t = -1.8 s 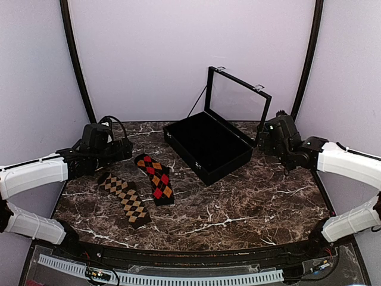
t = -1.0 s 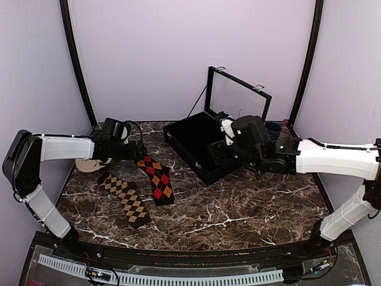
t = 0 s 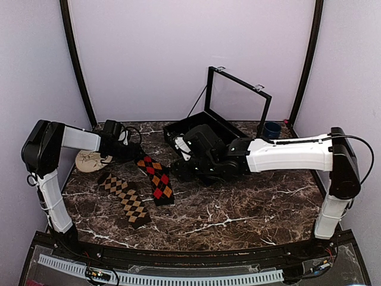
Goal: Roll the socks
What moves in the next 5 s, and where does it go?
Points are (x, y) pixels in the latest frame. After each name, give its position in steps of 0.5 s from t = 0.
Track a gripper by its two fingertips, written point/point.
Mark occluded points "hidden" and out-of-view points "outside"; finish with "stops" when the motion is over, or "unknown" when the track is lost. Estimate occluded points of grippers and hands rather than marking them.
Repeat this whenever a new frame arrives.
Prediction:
red and orange argyle sock: (158, 178) (158, 179) (158, 179) (158, 177) (157, 173) (157, 174) (157, 176) (158, 181) (158, 184) stops
robot's left gripper: (133, 159)/(145, 155) (137, 158)/(141, 157) (139, 158)/(140, 158) (138, 150)/(138, 150) (137, 144)/(137, 144) (143, 147)/(143, 147) (147, 150)/(148, 150) (150, 162)/(150, 162) (152, 171)/(152, 171) (153, 176)/(154, 176) (152, 181)/(159, 182)
robot's right gripper: (170, 171)/(186, 161) (168, 172)/(183, 162) (168, 172)/(184, 162) (168, 177)/(183, 166) (169, 183)/(184, 172) (172, 184)/(187, 174) (176, 179)/(192, 170) (175, 170)/(191, 161) (173, 168)/(189, 160) stops

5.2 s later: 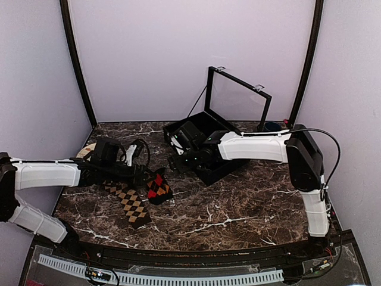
robot's left gripper: (149, 177)/(157, 177) (142, 175)/(152, 176) (139, 175)/(149, 175) (142, 177)/(150, 177) stops
robot's right gripper: (171, 167)/(187, 159) (167, 178)/(181, 170) (164, 194)/(178, 187) (161, 191)/(172, 186) (161, 196)/(170, 193) (160, 197)/(167, 194) (163, 197)/(165, 196) (164, 195)/(164, 195) (162, 188)/(162, 188) (167, 188)/(167, 188) (166, 194)/(172, 192)

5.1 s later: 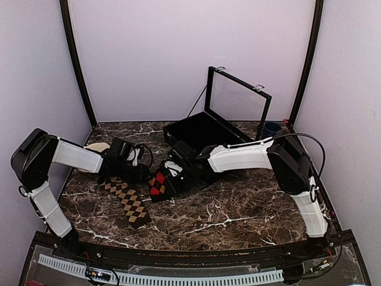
red and orange argyle sock: (160, 185) (159, 183) (158, 181) (159, 181) (161, 184) (163, 192) (166, 205) (167, 212) stops
robot's left gripper: (145, 178)/(153, 177) (146, 176)/(153, 175) (146, 174)/(154, 173) (151, 172)/(157, 172) (153, 176)/(157, 176) (156, 184)/(158, 185) (162, 195)/(163, 196) (164, 200)/(165, 201) stops
robot's right gripper: (166, 194)/(173, 192) (168, 181)/(176, 179) (163, 158)/(170, 158) (164, 160)/(172, 159) (162, 168)/(170, 165) (168, 176)/(176, 173) (173, 179)/(182, 176) (178, 193)/(187, 190) (177, 199)/(185, 197) (176, 196)/(181, 196) (175, 199)/(184, 198)

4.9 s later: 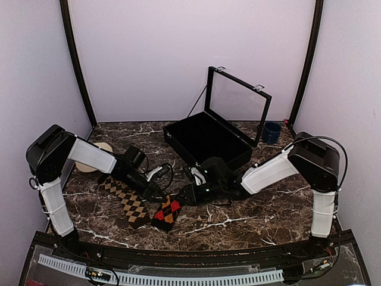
red and orange argyle sock: (167, 213) (167, 213) (167, 213) (167, 214) (167, 214) (167, 217) (173, 213) stops
robot's left gripper: (166, 201)/(167, 201) (166, 201)/(167, 201) (166, 201)/(167, 202) (166, 201)/(167, 201) (163, 197)/(165, 197) (163, 191)/(166, 189) (164, 190)/(168, 185) (166, 186)/(170, 180) (171, 186)/(174, 182) (175, 194)/(176, 191) (174, 197)/(176, 195)
robot's right gripper: (176, 199)/(184, 198) (176, 200)/(184, 199) (178, 202)/(181, 202) (179, 202)/(180, 202) (181, 202)/(182, 202) (175, 206)/(175, 206) (180, 192)/(180, 192) (184, 199)/(185, 198) (183, 203)/(183, 203) (186, 208)/(186, 208) (186, 209)/(187, 209)

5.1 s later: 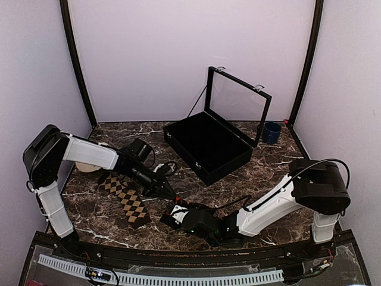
robot's left gripper: (174, 198)/(175, 196) (173, 199)/(174, 198) (177, 203)/(179, 201) (177, 206)/(179, 205) stops
robot's right gripper: (186, 210)/(186, 209) (185, 211)/(186, 211) (185, 212)/(186, 212) (186, 215)/(188, 212) (187, 217)/(195, 207) (189, 210)/(200, 200) (191, 206)/(202, 204) (187, 209)/(196, 210) (187, 207)/(193, 210) (190, 210)/(190, 210) (188, 208)/(189, 208)

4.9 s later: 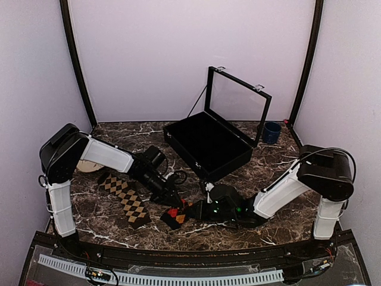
robot's left gripper: (179, 207)/(182, 205) (172, 203)/(175, 201) (170, 199)/(172, 197) (171, 200)/(175, 197) (174, 206)/(179, 201) (171, 211)/(179, 205) (169, 217)/(183, 204) (173, 213)/(186, 201) (170, 212)/(184, 200) (173, 213)/(186, 201) (175, 212)/(186, 203)
robot's right gripper: (189, 209)/(190, 209) (185, 206)/(186, 205) (187, 212)/(187, 211) (186, 215)/(186, 215) stops

